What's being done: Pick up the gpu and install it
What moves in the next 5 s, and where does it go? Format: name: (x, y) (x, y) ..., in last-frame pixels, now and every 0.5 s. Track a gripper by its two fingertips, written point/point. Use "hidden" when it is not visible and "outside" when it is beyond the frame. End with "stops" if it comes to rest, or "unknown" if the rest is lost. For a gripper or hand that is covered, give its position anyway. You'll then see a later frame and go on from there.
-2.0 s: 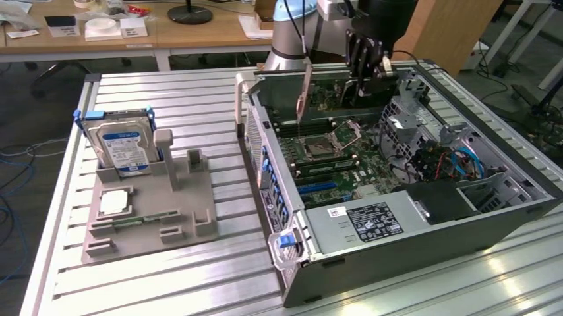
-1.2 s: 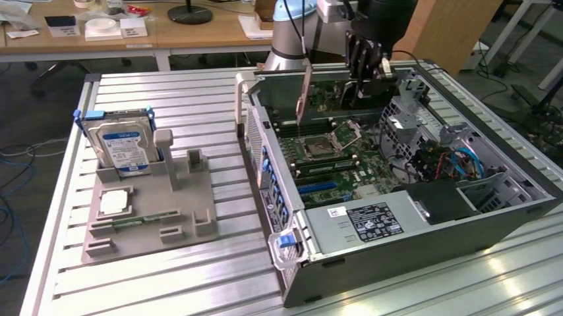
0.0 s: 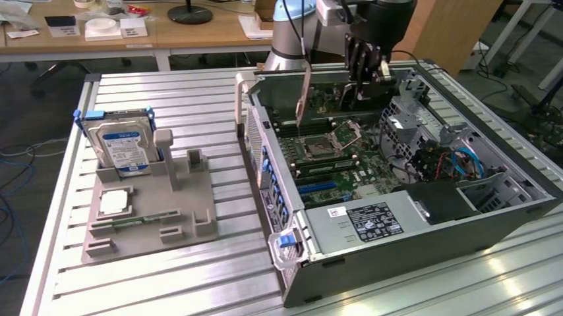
graphics card with metal bracket: (347, 96) (346, 97) (346, 98) (345, 99) (345, 101) (344, 105) (343, 107) (342, 110) (342, 112) (341, 114) (341, 117)
gripper: (351, 102)/(355, 109) (351, 103)/(355, 110) (350, 104)/(354, 111) (350, 105)/(354, 112) (350, 106)/(353, 113) (349, 109)/(352, 116) (347, 113)/(350, 121) (346, 115)/(349, 122) (346, 117)/(349, 124) (344, 119)/(348, 126) (345, 123)/(349, 130)

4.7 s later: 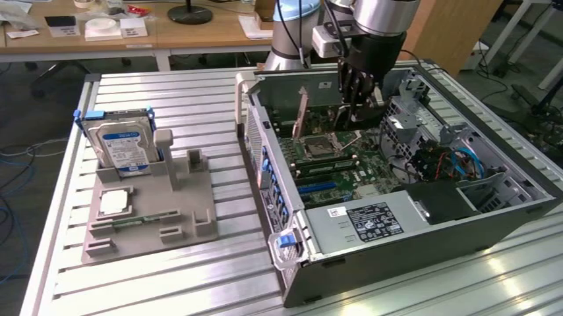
graphics card with metal bracket: (341, 115) (341, 119) (339, 123) (338, 126) (339, 130) (337, 132) (336, 134) (336, 134) (335, 137) (333, 140) (332, 144)
gripper: (344, 121)/(348, 128) (346, 125)/(349, 132) (343, 127)/(347, 135) (342, 132)/(345, 139) (343, 136)/(347, 143) (340, 140)/(344, 147) (340, 140)/(344, 147) (340, 141)/(344, 148) (340, 143)/(344, 150) (338, 146)/(342, 153) (336, 150)/(339, 157)

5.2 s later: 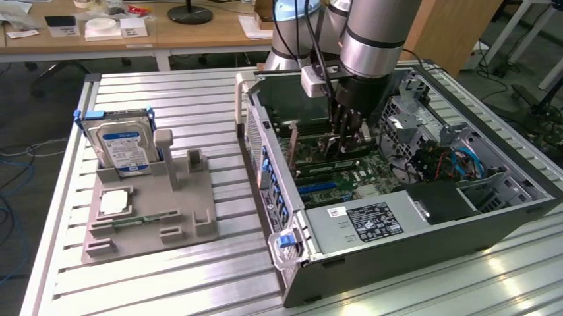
graphics card with metal bracket: (332, 145) (332, 146) (332, 147) (332, 149) (331, 151) (329, 153) (327, 155) (325, 158) (324, 161) stops
gripper: (335, 151)/(339, 158) (335, 153)/(339, 160) (335, 153)/(339, 160) (335, 154)/(339, 162) (335, 156)/(339, 164) (332, 158)/(336, 166) (331, 160)/(335, 168) (329, 163)/(333, 170) (328, 165)/(331, 173) (325, 168)/(328, 175) (325, 169)/(328, 177)

